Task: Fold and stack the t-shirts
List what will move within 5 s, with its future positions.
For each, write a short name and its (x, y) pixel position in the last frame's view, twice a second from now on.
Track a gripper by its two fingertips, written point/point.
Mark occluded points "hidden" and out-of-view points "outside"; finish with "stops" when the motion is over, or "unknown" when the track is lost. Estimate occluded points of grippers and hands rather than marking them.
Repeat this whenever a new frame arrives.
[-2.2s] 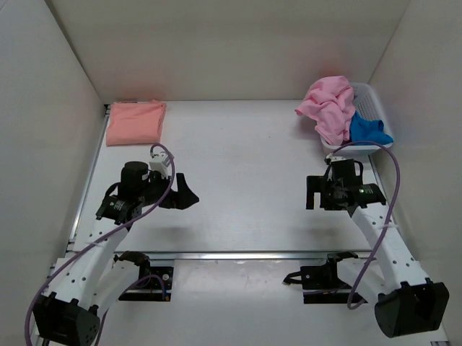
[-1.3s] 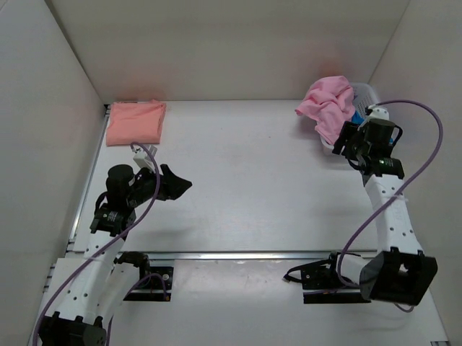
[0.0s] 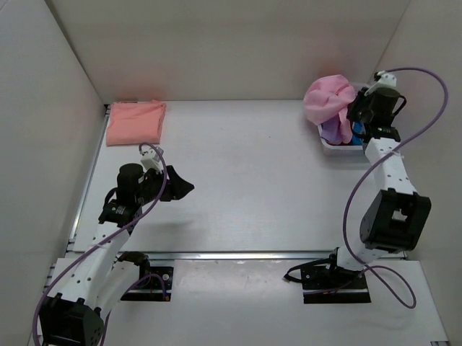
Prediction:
pink t-shirt: (331, 102) (336, 106) (334, 105) (324, 183) (285, 191) (265, 193) (265, 193) (258, 193) (244, 193) (238, 193) (248, 194)
robot's left gripper: (182, 186)/(193, 185) (183, 188)/(193, 188) (182, 189)/(192, 189) (180, 190)/(190, 190) (191, 194)/(204, 195) (217, 217)/(234, 220) (237, 221)/(237, 221) (213, 215)/(213, 215) (203, 214)/(203, 214) (180, 200)/(180, 200) (174, 199)/(174, 199)
robot's right gripper: (350, 105)/(352, 106) (363, 59)/(365, 59) (403, 40)/(407, 39) (327, 72)/(329, 71) (272, 114)/(291, 113) (285, 166)/(305, 165) (286, 194)/(299, 192) (269, 232)/(281, 228) (259, 237)/(261, 236) (286, 183)/(288, 183) (305, 178)/(322, 182)

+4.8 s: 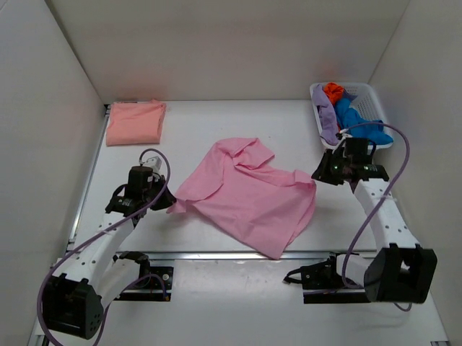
pink t-shirt: (248, 194) (247, 194) (242, 187) (236, 178) (233, 178) (232, 178) (237, 178) stops
robot's right gripper: (312, 176)/(317, 178) (286, 212)/(304, 212) (283, 228)/(285, 228) (266, 174)/(281, 173) (275, 204)/(290, 205) (271, 198)/(273, 198) (293, 180)/(295, 181) (292, 166)/(293, 167) (285, 172)/(294, 175) (282, 172)/(290, 175) (278, 170)/(281, 171)

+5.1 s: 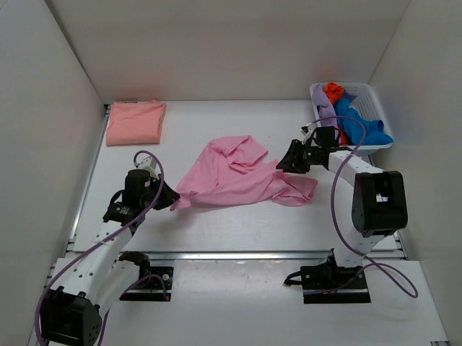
pink t-shirt: (240, 177) (240, 177) (240, 177) (240, 170) (234, 136) (220, 142) (225, 148) (224, 127) (235, 166) (239, 189) (238, 188)
robot's left gripper: (179, 195)/(179, 195) (179, 196)/(179, 196) (179, 197)/(179, 197) (177, 190)/(177, 190) (139, 86)/(139, 86) (128, 73)/(128, 73) (155, 78)/(155, 78) (155, 126)/(155, 126) (175, 202)/(175, 202) (179, 213)/(179, 213) (177, 203)/(177, 203)
robot's right gripper: (277, 167)/(283, 170) (274, 169)/(282, 173) (276, 173)/(283, 175) (277, 164)/(278, 164) (334, 86)/(336, 86) (335, 85)/(337, 85) (305, 84)/(307, 85) (315, 121)/(317, 122) (308, 203)/(310, 203) (311, 214)/(314, 215) (312, 215)/(314, 216)

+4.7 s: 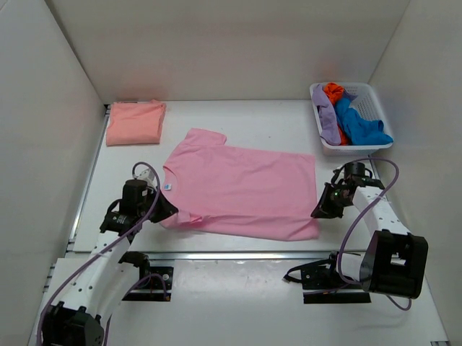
robot's left gripper: (177, 209)/(177, 209) (178, 197)/(178, 197) (166, 173)/(181, 169) (163, 192)/(176, 190) (169, 204)/(181, 205) (174, 212)/(176, 213) (161, 165)/(180, 165) (170, 145)/(186, 143) (177, 143)/(191, 141) (184, 140)/(184, 140) (184, 138)/(184, 138)
robot's right gripper: (312, 215)/(314, 216) (312, 215)/(314, 216) (311, 211)/(320, 216) (301, 198)/(310, 202) (295, 186)/(304, 189) (295, 187)/(305, 189) (294, 185)/(312, 188) (292, 159)/(308, 160) (290, 158)/(305, 159) (287, 156)/(303, 159) (290, 147)/(305, 152)

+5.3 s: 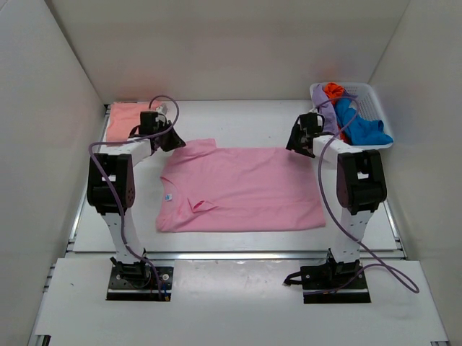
pink t-shirt: (240, 188) (240, 188) (240, 188) (240, 188) (240, 188) (241, 188) (241, 190) (241, 201) (242, 203) stops
robot's left gripper: (184, 144)/(184, 144) (183, 149)/(183, 149) (183, 151)/(183, 151) (184, 151)/(184, 151) (184, 150)/(184, 150) (185, 150)/(185, 150) (183, 148)/(183, 148) (177, 179)/(177, 179) (176, 190)/(176, 190) (177, 190)/(177, 190) (170, 193)/(181, 190)
robot's right gripper: (291, 148)/(305, 153) (292, 148)/(306, 152) (299, 148)/(300, 148) (297, 143)/(307, 146) (294, 145)/(305, 148) (298, 147)/(300, 148) (304, 145)/(306, 145) (308, 173)/(309, 173) (308, 185)/(310, 185) (314, 186)/(316, 187) (307, 180)/(318, 182)

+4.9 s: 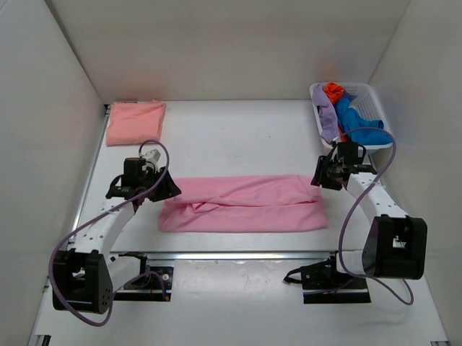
pink t-shirt: (243, 204) (243, 204) (247, 195) (248, 184) (230, 178) (225, 176) (224, 176) (224, 176) (224, 176) (224, 180) (225, 186)
robot's left gripper: (171, 193)/(180, 191) (187, 195)/(194, 194) (200, 187)/(205, 186) (233, 143)/(237, 142) (222, 135)/(226, 134) (208, 129)/(214, 127) (209, 150)/(220, 149) (190, 236)/(203, 234) (200, 232)/(211, 229) (207, 242)/(207, 242) (201, 244)/(201, 244)
robot's right gripper: (312, 183)/(322, 185) (296, 184)/(301, 184) (290, 193)/(295, 194) (264, 208)/(268, 210) (233, 208)/(240, 211) (232, 209)/(248, 213) (249, 209)/(263, 210) (261, 231)/(271, 233) (254, 230)/(262, 231) (253, 239)/(255, 239) (251, 247)/(253, 247)

